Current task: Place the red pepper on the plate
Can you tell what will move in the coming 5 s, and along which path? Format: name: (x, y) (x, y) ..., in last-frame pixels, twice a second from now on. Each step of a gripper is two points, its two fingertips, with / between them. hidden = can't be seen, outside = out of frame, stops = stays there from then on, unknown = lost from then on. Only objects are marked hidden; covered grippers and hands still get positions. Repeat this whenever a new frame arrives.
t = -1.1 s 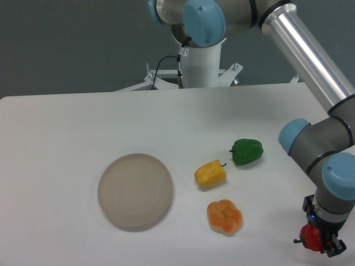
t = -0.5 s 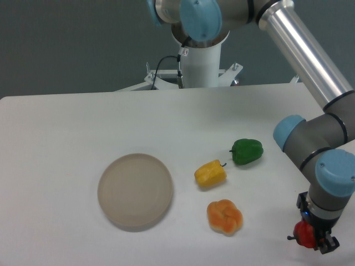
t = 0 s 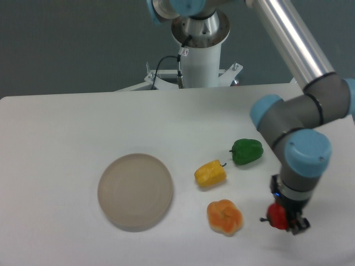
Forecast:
red pepper: (280, 216) (226, 188) (179, 175) (151, 178) (143, 187) (141, 193) stops
gripper: (285, 243)/(272, 225) (220, 217)/(208, 201) (165, 210)/(154, 196) (136, 219)/(123, 206) (131, 232)/(118, 220) (131, 237)/(119, 225) (128, 237)/(115, 225) (128, 236)/(115, 224) (130, 237)/(113, 221) (133, 238)/(111, 217) (137, 235)/(113, 214)

